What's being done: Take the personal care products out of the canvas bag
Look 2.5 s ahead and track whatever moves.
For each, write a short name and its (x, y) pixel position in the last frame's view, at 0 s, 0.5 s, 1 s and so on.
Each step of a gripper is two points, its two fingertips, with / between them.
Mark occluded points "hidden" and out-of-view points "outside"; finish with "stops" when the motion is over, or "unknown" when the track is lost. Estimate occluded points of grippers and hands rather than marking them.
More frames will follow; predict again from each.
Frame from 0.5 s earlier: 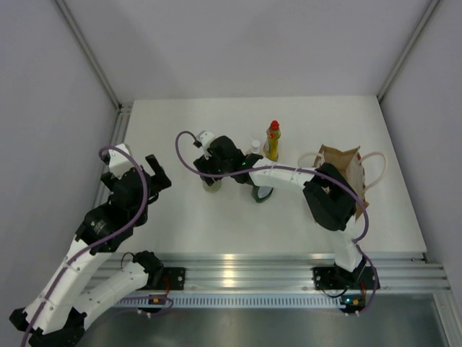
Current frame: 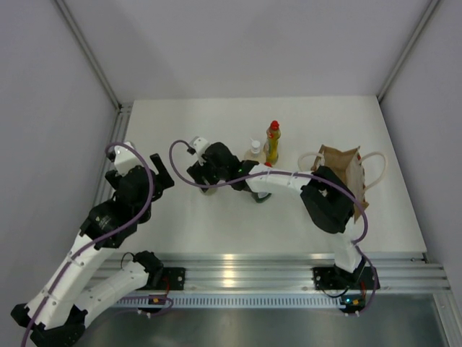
robot's left gripper: (136, 179)/(164, 168) (135, 179)/(164, 168) (132, 179)/(159, 167) (141, 178)/(169, 170) (123, 173)/(154, 166) (126, 175)/(157, 169)
robot's right gripper: (196, 183)/(208, 169) (197, 169)/(212, 153) (227, 146)/(249, 134) (313, 148)/(343, 147) (334, 172)/(366, 174) (345, 175)/(377, 179)

